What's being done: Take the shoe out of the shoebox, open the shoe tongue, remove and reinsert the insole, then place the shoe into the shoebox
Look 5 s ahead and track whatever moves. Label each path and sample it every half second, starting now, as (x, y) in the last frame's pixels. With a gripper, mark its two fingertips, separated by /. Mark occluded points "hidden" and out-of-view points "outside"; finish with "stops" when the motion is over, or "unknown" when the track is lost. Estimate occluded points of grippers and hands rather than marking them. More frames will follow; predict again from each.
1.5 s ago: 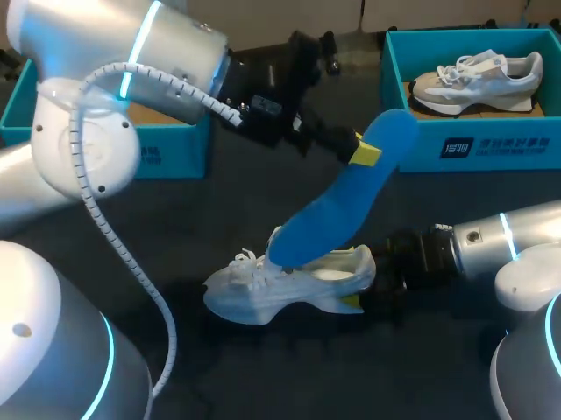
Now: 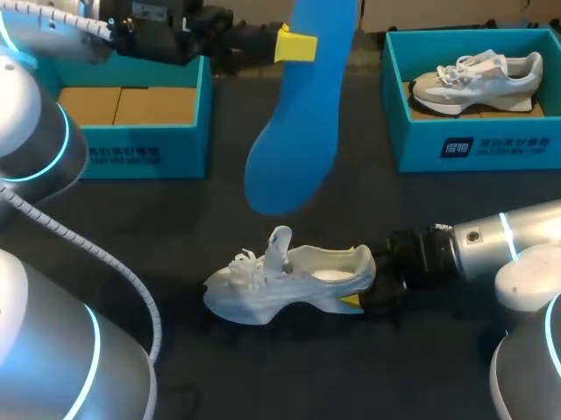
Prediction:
blue and black insole: (303, 102) (286, 95) (269, 87) (268, 95) (266, 103) (265, 110) stops
robot's left gripper: (315, 49)/(314, 50) (303, 19)/(302, 19) (274, 15)/(273, 16) (272, 19)/(271, 20) (269, 48)/(269, 49) stops
robot's right gripper: (341, 300)/(339, 266) (341, 300)/(339, 266) (341, 300)/(339, 266) (341, 300)/(339, 266) (341, 300)/(339, 266) (341, 300)/(338, 267) (344, 303)/(339, 264) (364, 291)/(357, 255) (372, 264)/(365, 232) (364, 263)/(359, 230) (355, 260)/(352, 228)

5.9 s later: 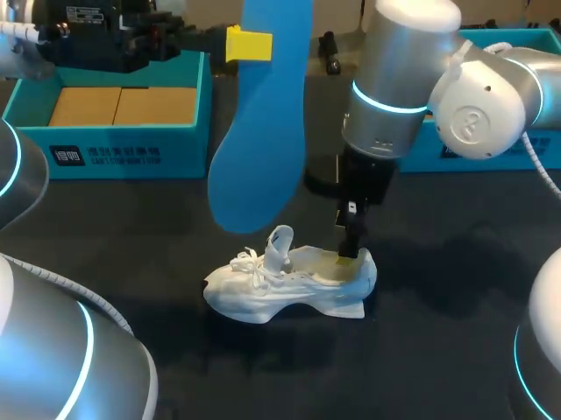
white sneaker: (288, 283) (288, 283) (288, 283) (288, 283) (288, 283) (288, 283) (288, 283) (288, 283) (288, 283) (285, 280) (275, 274)
robot's right gripper: (342, 263)/(342, 228) (344, 249)/(343, 214) (339, 234)/(339, 200) (336, 234)/(336, 199) (322, 239)/(328, 205) (314, 257)/(319, 223) (314, 272)/(317, 236) (318, 274)/(319, 242) (316, 274)/(317, 253) (313, 264)/(313, 262) (303, 256)/(304, 255)

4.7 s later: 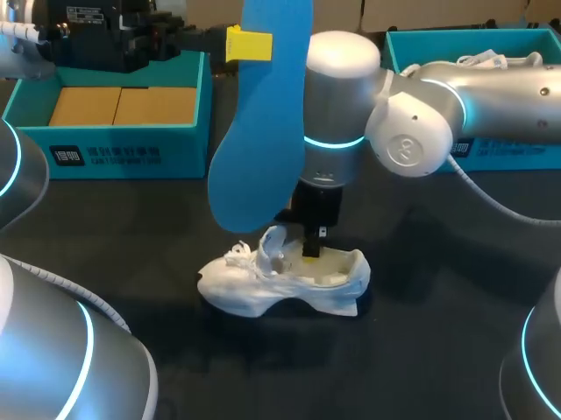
white sneaker: (282, 278) (270, 271) (262, 271) (260, 273) (268, 273) (283, 273) (297, 275) (302, 275) (302, 275) (306, 275) (309, 276)
robot's right gripper: (310, 262)/(310, 260) (301, 256)/(301, 254) (291, 263)/(292, 261) (291, 270)/(292, 269) (294, 275)/(296, 274) (303, 281)/(305, 281) (316, 290)/(318, 290) (320, 293)/(322, 293) (321, 291)/(323, 291) (327, 287)/(328, 287) (327, 290)/(329, 290)

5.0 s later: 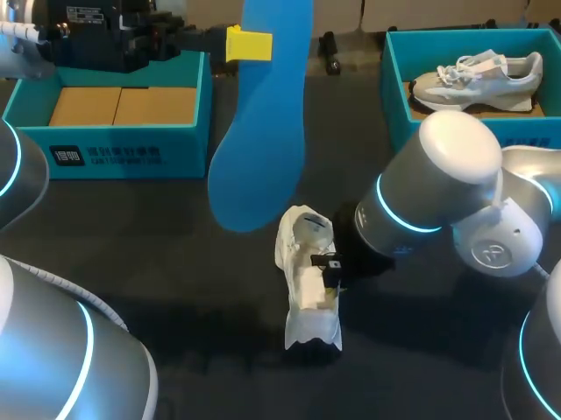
robot's right gripper: (327, 290)/(329, 290) (313, 289)/(335, 290) (299, 278)/(343, 281) (330, 267)/(367, 272) (344, 223)/(377, 234) (369, 206)/(396, 219) (370, 209)/(396, 223) (372, 186)/(393, 203) (378, 167)/(387, 188) (381, 165)/(386, 190) (377, 157)/(380, 187)

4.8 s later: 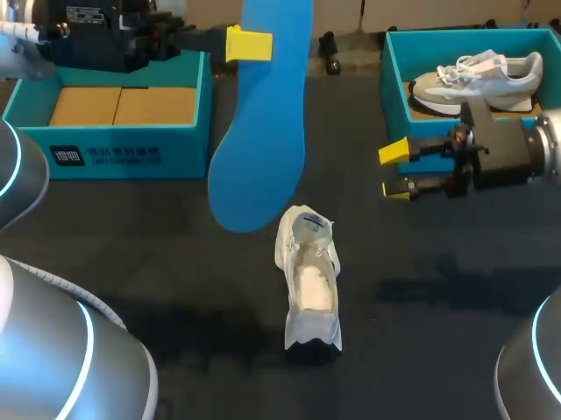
blue and black insole: (265, 109) (267, 93) (273, 82) (278, 71) (277, 71) (270, 86) (272, 109) (278, 139) (285, 155) (291, 164) (297, 175)
robot's left gripper: (270, 47)/(270, 48) (265, 22)/(264, 23) (274, 29)/(273, 32) (254, 40)/(253, 44) (261, 68)/(261, 72) (259, 106)/(259, 109) (260, 128)/(260, 130) (271, 171)/(271, 172) (280, 183)/(280, 184) (292, 200)/(292, 201) (299, 209)/(298, 209)
robot's right gripper: (380, 160)/(383, 189) (377, 158)/(380, 187) (378, 158)/(380, 187) (377, 158)/(380, 187) (377, 158)/(379, 187) (377, 157)/(380, 187) (377, 158)/(379, 187) (377, 158)/(379, 187) (377, 158)/(379, 187) (377, 158)/(379, 187) (362, 145)/(365, 177)

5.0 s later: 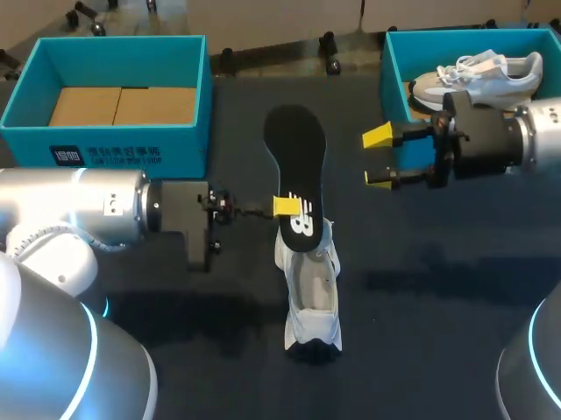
blue and black insole: (297, 175) (299, 176) (301, 178) (303, 179) (303, 179) (303, 179) (303, 179) (303, 178) (303, 176) (303, 176) (306, 183)
robot's left gripper: (299, 209)/(298, 209) (304, 210)/(304, 210) (309, 211)/(308, 211) (308, 211)/(308, 211) (308, 211)/(308, 211) (308, 211)/(308, 211) (308, 211)/(308, 211) (308, 211)/(308, 211) (308, 211)/(308, 211) (289, 199)/(283, 205) (263, 172)/(245, 184)
robot's right gripper: (362, 145)/(365, 177) (338, 135)/(342, 169) (324, 144)/(329, 169) (313, 154)/(318, 169) (309, 159)/(311, 167) (308, 163)/(310, 169) (304, 161)/(306, 167) (306, 158)/(308, 168) (307, 164)/(308, 166) (308, 169)/(308, 171) (309, 177)/(309, 178)

